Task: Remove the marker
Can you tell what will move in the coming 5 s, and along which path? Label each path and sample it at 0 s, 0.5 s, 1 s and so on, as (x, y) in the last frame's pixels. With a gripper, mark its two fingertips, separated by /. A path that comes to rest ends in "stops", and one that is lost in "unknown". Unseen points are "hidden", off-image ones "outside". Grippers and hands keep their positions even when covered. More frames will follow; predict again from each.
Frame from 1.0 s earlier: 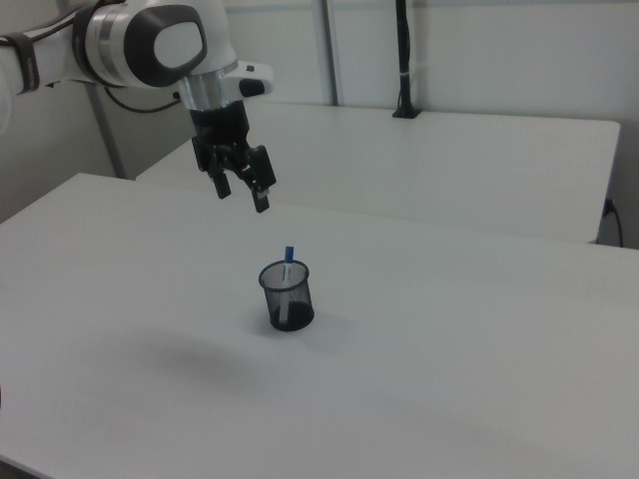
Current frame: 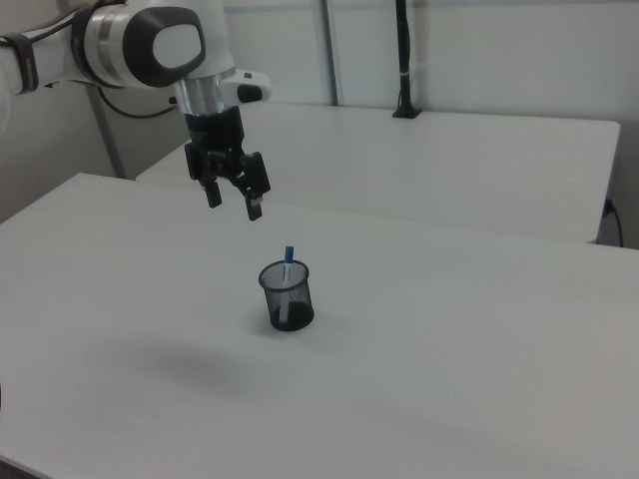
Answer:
blue and white marker: (287, 285) (287, 285) (287, 285) (287, 285) (288, 285) (288, 285) (286, 284) (260, 276) (234, 267) (210, 266) (198, 295)
gripper: (256, 217)/(219, 206) (259, 221)/(222, 210) (311, 234)/(273, 224) (322, 247)/(285, 238) (305, 254)/(276, 246) (296, 256)/(287, 254) (294, 254)/(287, 253) (300, 216)/(294, 215) (275, 190)/(268, 188) (216, 236)/(209, 235) (198, 275)/(190, 274)

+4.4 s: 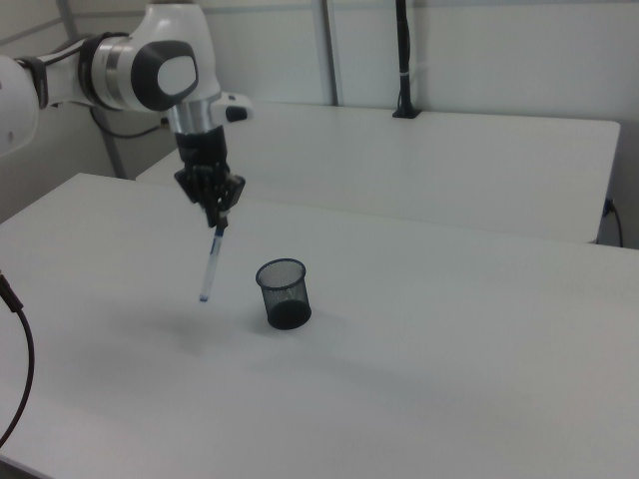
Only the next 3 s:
blue and white marker: (213, 260) (201, 289) (188, 318) (181, 336) stops
gripper: (224, 228)/(217, 226) (199, 269)/(192, 268) (189, 296)/(181, 295) (193, 295)/(182, 293) (206, 278)/(181, 275) (225, 233)/(188, 225) (235, 209)/(197, 198)

